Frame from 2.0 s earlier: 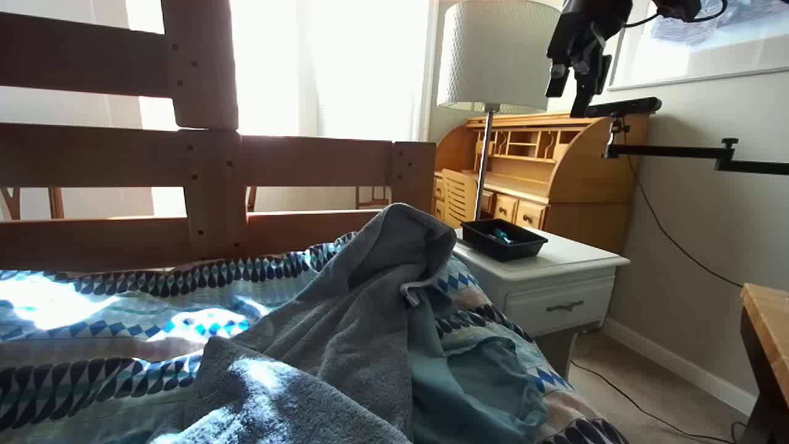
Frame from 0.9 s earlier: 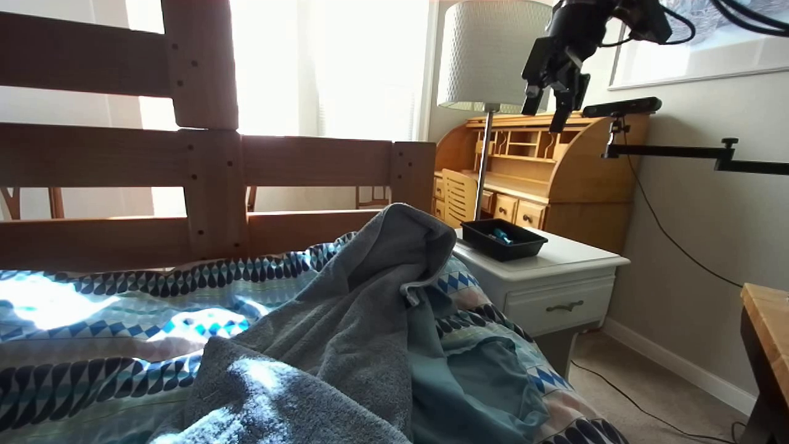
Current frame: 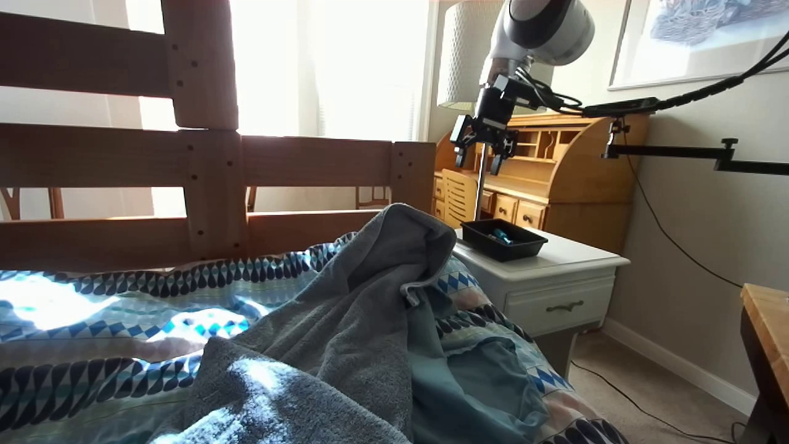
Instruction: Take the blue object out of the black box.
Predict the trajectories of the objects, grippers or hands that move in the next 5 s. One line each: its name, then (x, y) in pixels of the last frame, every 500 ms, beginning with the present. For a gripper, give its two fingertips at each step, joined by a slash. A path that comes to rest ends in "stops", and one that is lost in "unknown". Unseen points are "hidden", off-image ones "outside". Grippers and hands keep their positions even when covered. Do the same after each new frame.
gripper: (493, 176)/(461, 169) (498, 183)/(465, 180) (509, 194)/(475, 192) (516, 201)/(483, 199) (521, 206)/(488, 205) (521, 208)/(488, 207) (524, 220)/(491, 220) (531, 231)/(498, 232) (531, 241)/(503, 242) (520, 241)/(505, 241) (522, 241)/(505, 242)

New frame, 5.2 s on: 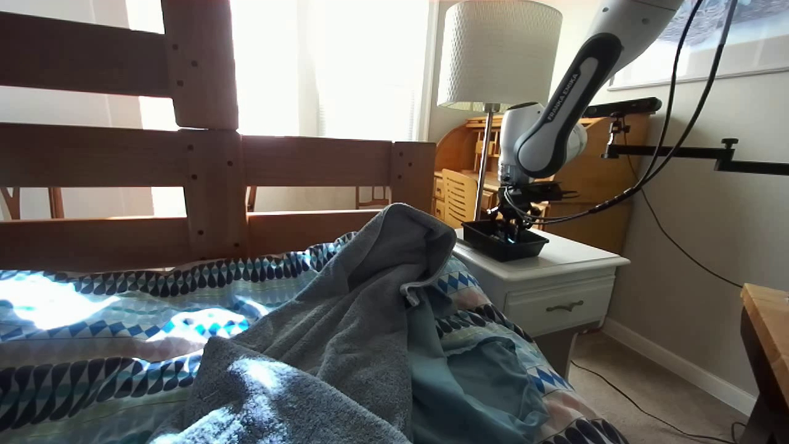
blue plastic object: (507, 237) (512, 236) (513, 232) (520, 219) (531, 209) (543, 213) (552, 219) (558, 225) (557, 237) (556, 244) (556, 247)
gripper: (517, 242)/(507, 242) (514, 242)/(510, 243) (515, 238)/(512, 239) (527, 221)/(523, 222) (536, 210)/(533, 211) (554, 216)/(551, 218) (569, 219)/(566, 221) (575, 228)/(572, 230) (571, 240)/(569, 242) (568, 245)/(566, 247) (569, 239)/(560, 250)

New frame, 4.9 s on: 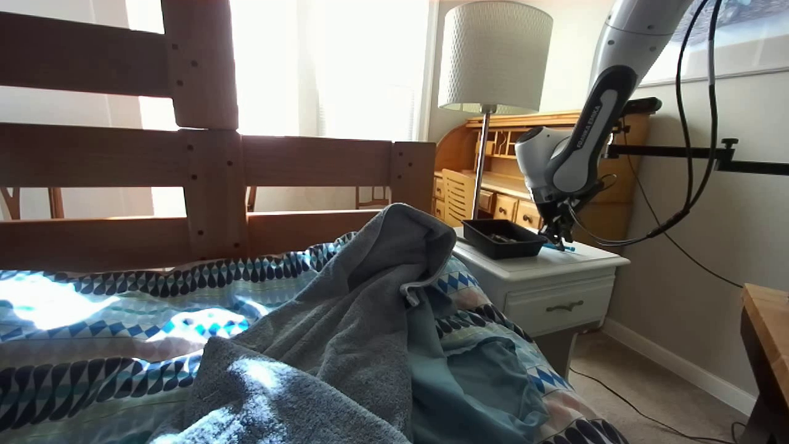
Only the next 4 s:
gripper: (569, 242)/(562, 249) (564, 227)/(548, 243) (555, 208)/(536, 225) (564, 203)/(543, 220) (570, 203)/(542, 218) (572, 185)/(539, 193) (576, 155)/(543, 156) (580, 140)/(558, 136) (580, 139)/(559, 135)

